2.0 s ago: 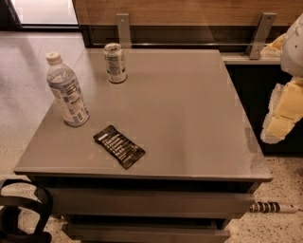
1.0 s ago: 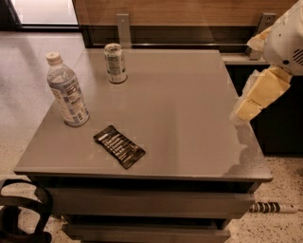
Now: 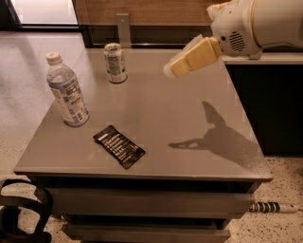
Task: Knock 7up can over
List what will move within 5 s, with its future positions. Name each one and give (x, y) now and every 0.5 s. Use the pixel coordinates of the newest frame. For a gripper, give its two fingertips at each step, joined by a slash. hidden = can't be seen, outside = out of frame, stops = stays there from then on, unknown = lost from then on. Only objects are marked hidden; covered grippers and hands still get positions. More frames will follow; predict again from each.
robot gripper with yellow fingers: (167, 71)/(209, 10) (164, 69)/(206, 10) (153, 63)/(195, 16) (141, 60)/(183, 23) (131, 61)/(175, 30) (120, 60)/(162, 32) (115, 60)/(156, 32) (109, 62)/(149, 35) (102, 64)/(141, 37) (98, 66)/(136, 41) (96, 67)/(131, 44)

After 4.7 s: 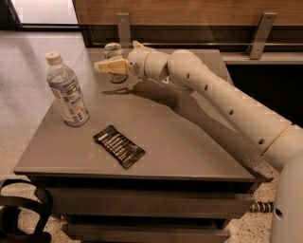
silver-green 7up can: (116, 63) (116, 63) (114, 63) (113, 64) (113, 62) (117, 56) (125, 47) (131, 41) (134, 43) (133, 51) (129, 60)
robot gripper with yellow fingers: (97, 66)/(134, 42) (96, 67)/(130, 45) (97, 65)/(124, 48) (100, 61)/(119, 49) (101, 59)/(118, 48) (105, 53)/(122, 42) (111, 44)/(126, 33) (117, 40)/(130, 28) (119, 43)/(132, 32) (118, 51)/(130, 40) (115, 61)/(127, 50)

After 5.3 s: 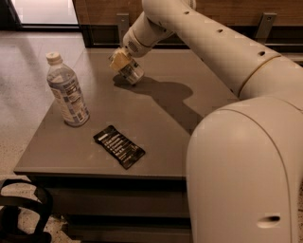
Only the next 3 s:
silver-green 7up can: (126, 66) (124, 68) (122, 70) (121, 71) (120, 71) (120, 72) (119, 74)
robot gripper with yellow fingers: (112, 67)/(125, 56) (109, 72)/(122, 60) (108, 74)/(120, 62) (107, 76)/(119, 63) (107, 76)/(119, 64) (105, 78)/(120, 63) (102, 83)/(125, 58)

